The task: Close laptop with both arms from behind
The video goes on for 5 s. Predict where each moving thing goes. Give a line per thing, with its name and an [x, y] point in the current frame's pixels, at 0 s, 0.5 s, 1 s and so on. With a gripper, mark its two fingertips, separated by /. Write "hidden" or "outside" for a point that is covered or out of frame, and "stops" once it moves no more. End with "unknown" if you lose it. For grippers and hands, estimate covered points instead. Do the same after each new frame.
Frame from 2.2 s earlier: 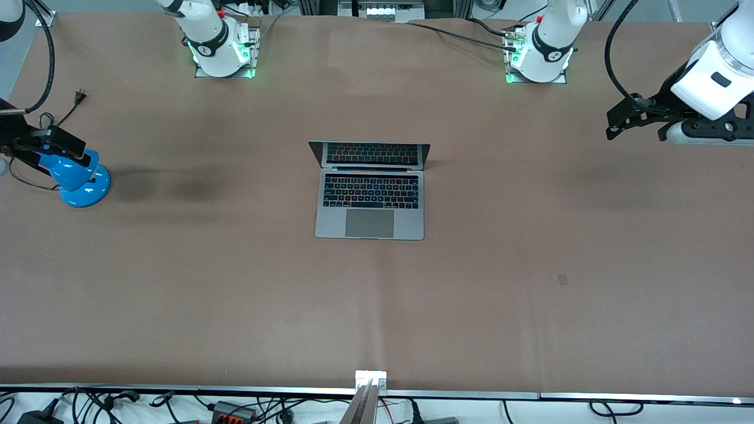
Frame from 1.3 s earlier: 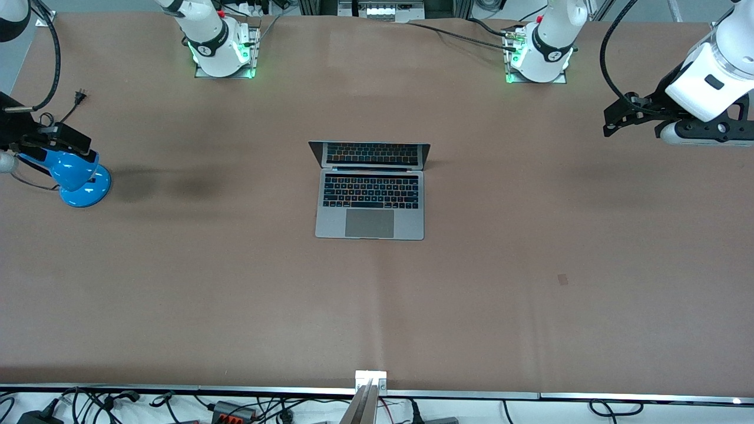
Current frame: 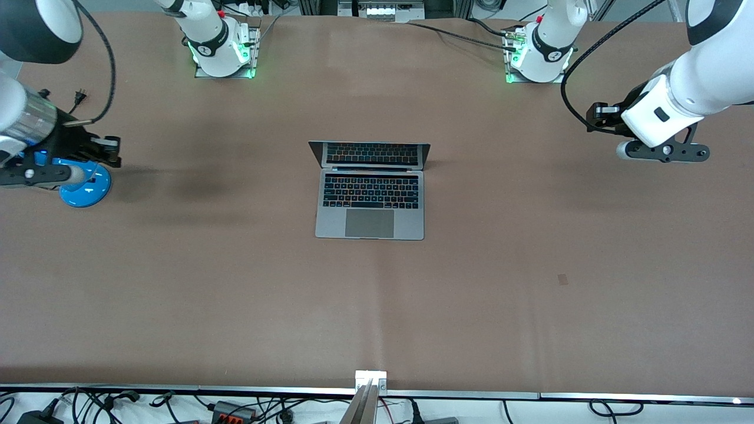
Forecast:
robot's left gripper: [590, 125]/[619, 126] [584, 114]/[585, 114] [507, 86]/[507, 86] [454, 81]/[455, 81] [448, 92]/[448, 92] [444, 97]/[444, 97] [426, 105]/[426, 105] [409, 132]/[409, 132] [402, 154]/[402, 154] [407, 182]/[407, 182] [409, 202]/[410, 202]
robot's right gripper: [117, 164]/[117, 164] [160, 158]/[161, 158] [216, 142]/[216, 142] [267, 126]/[267, 126] [298, 126]/[299, 126] [311, 131]/[312, 131] [316, 140]/[317, 140] [319, 149]/[319, 149] [323, 159]/[324, 158] [329, 180]/[330, 180] [328, 198]/[328, 198]

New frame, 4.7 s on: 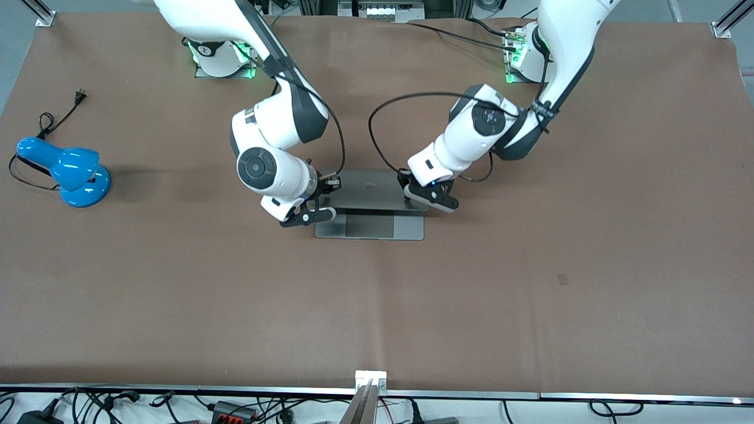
robot's left gripper: [409, 192]/[410, 192] [410, 208]/[410, 208] [413, 214]/[414, 214] [414, 214]/[414, 214] [421, 217]/[422, 217] [454, 191]/[454, 192] [497, 179]/[498, 180] [518, 165]/[545, 170] [559, 157]/[607, 161] [629, 154]/[675, 152] [627, 133]/[674, 131]
robot's right gripper: [326, 190]/[326, 190] [330, 203]/[331, 203] [329, 214]/[329, 214] [330, 215]/[330, 215] [329, 215]/[330, 215] [316, 219]/[316, 219] [286, 215]/[286, 215] [249, 210]/[261, 210] [201, 204]/[240, 205] [154, 198]/[197, 202] [127, 201]/[171, 207]

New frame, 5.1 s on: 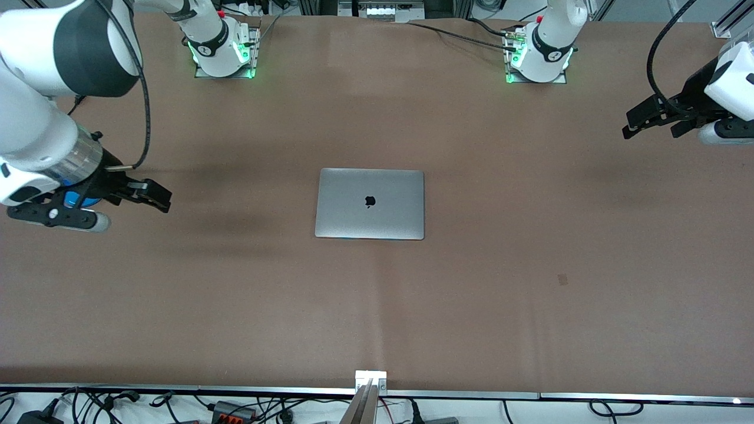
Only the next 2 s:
robot's right gripper: [121, 201]/[165, 208] [68, 199]/[112, 207] [25, 193]/[72, 198] [47, 159]/[93, 163] [50, 149]/[96, 152]

